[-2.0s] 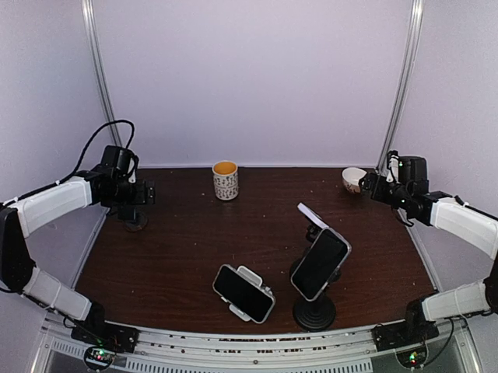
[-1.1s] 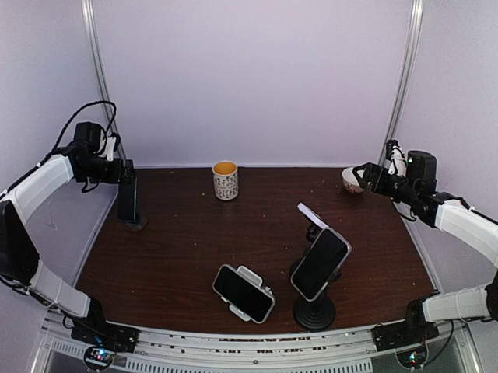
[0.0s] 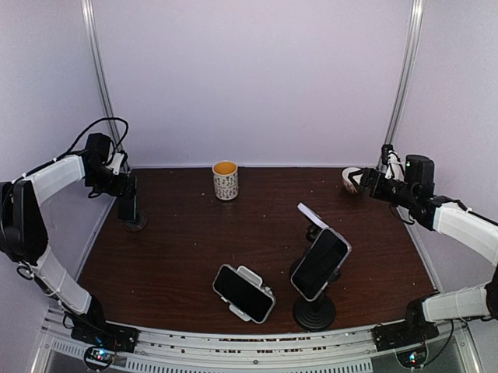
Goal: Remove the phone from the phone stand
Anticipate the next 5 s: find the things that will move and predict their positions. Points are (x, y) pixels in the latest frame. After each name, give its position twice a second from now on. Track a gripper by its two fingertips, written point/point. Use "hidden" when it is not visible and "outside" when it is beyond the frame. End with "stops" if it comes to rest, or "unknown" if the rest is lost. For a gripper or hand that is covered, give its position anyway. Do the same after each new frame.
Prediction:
small dark phone: (128, 199) (128, 199) (128, 199) (128, 197) (127, 183) (115, 174) (110, 213) (114, 235) (119, 246) (121, 250) (122, 251)
left gripper: (135, 191)/(122, 186) (138, 197)/(119, 193) (138, 199)/(119, 197) (139, 197)/(121, 195) (137, 184)/(118, 181) (127, 176)/(107, 173) (122, 212)/(102, 211) (125, 234)/(106, 232) (130, 245)/(110, 243) (133, 248)/(111, 247) (135, 247)/(109, 245)
right gripper: (348, 176)/(352, 173) (345, 185)/(349, 181) stops

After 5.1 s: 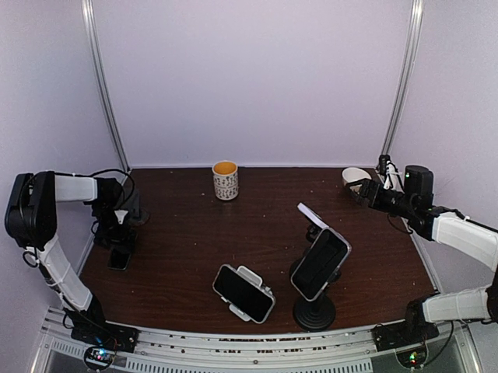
left gripper: (135, 246)/(109, 244) (144, 219)/(124, 215) (164, 230)/(146, 233) (191, 242)/(174, 266) (221, 254)/(207, 294) (243, 275)/(228, 303) (247, 277)/(230, 306) (247, 278)/(230, 305) (246, 277)/(230, 303) (245, 275)/(228, 302) (243, 272)/(227, 300)

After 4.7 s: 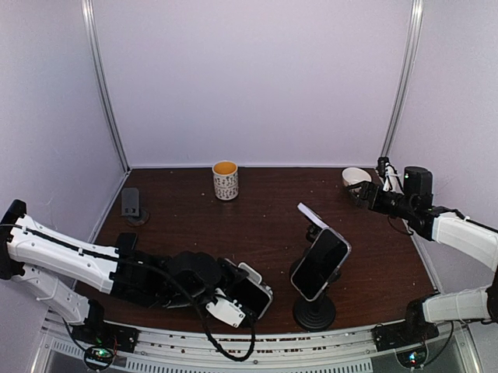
black phone in clear case: (240, 290) (238, 287) (236, 285) (234, 280) (232, 275) (210, 251) (178, 235) (160, 250) (162, 261) stops
left gripper: (244, 274)/(228, 301) (242, 271)/(226, 299) (240, 268)/(225, 296) (238, 264)/(224, 293) (236, 258)/(223, 289) (206, 235)/(208, 266) (167, 224)/(186, 246) (149, 249)/(172, 253) (151, 258)/(173, 261) (154, 255)/(177, 258) (157, 243)/(176, 245)

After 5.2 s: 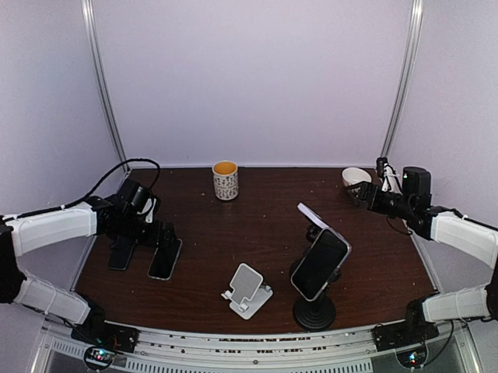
white folding phone stand: (247, 291) (247, 291) (247, 291) (247, 291) (247, 291) (245, 287) (218, 256) (184, 219) (173, 200) (179, 202) (180, 202)
left gripper: (158, 238)/(176, 240) (179, 229)/(192, 228) (219, 283)/(236, 273) (236, 298)/(256, 281) (246, 304)/(264, 286) (245, 296)/(261, 281) (215, 257)/(228, 245) (180, 213)/(191, 206) (171, 191)/(181, 186) (178, 192)/(188, 188) (178, 187)/(189, 183)

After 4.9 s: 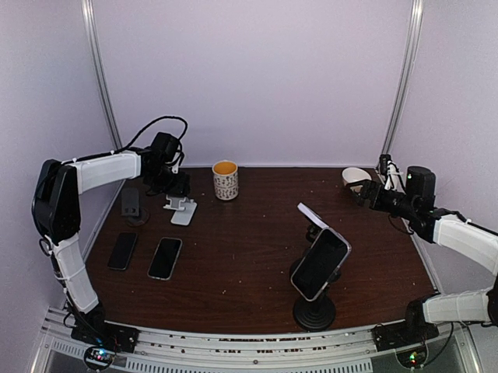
large black phone in clear case: (321, 264) (321, 264) (321, 264) (321, 264) (321, 264) (321, 264) (321, 264) (321, 264) (321, 263) (307, 261) (262, 245)
black round-base phone stand: (316, 294) (316, 294) (316, 294) (316, 294) (316, 294) (316, 294) (316, 294) (316, 294) (315, 294) (310, 292) (264, 274)
left gripper: (178, 192)/(190, 188) (178, 173)/(187, 169) (197, 193)/(208, 186) (234, 231)/(250, 224) (270, 261)/(281, 251) (303, 289)/(307, 274) (320, 299)/(319, 282) (323, 297)/(318, 286) (321, 294)/(317, 286) (313, 293)/(308, 285) (267, 277)/(263, 269)
right gripper: (346, 186)/(349, 183) (348, 184)/(351, 181) (350, 183)/(353, 180) (353, 184)/(356, 181) (354, 185)/(357, 182) (355, 187)/(358, 184) (356, 186)/(360, 183) (357, 186)/(360, 183) (359, 186)/(362, 183) (359, 189)/(363, 186) (365, 175)/(368, 173)

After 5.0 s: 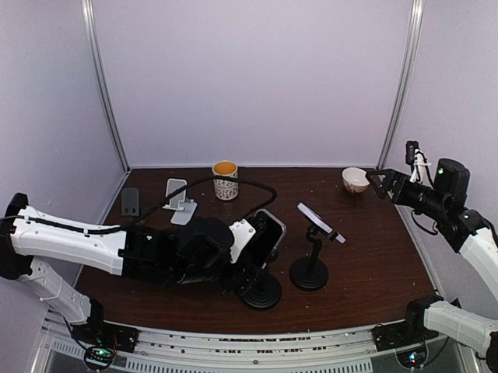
large black phone in clear case: (258, 243) (240, 224) (235, 221) (235, 218) (233, 218) (233, 218) (232, 218) (232, 218) (233, 220) (235, 221) (236, 225)
black round-base phone stand: (261, 273) (246, 253) (244, 249) (244, 247) (244, 247) (244, 247) (244, 247) (244, 247) (244, 248) stops
left gripper: (264, 276)/(259, 268) (251, 253)/(246, 246) (251, 246)/(246, 238) (253, 237)/(248, 229) (236, 242)/(232, 225) (201, 223)/(209, 211) (198, 220)/(206, 208) (195, 215)/(202, 204) (202, 218)/(199, 208) (209, 221)/(197, 213) (218, 225)/(208, 214)
right gripper: (365, 174)/(368, 172) (365, 152)/(368, 149) (355, 137)/(358, 134) (338, 124)/(341, 121) (297, 135)/(298, 132) (248, 164)/(248, 160) (232, 188)/(233, 181) (226, 204)/(229, 195) (226, 207)/(230, 198) (226, 209)/(231, 202) (227, 213)/(232, 206)

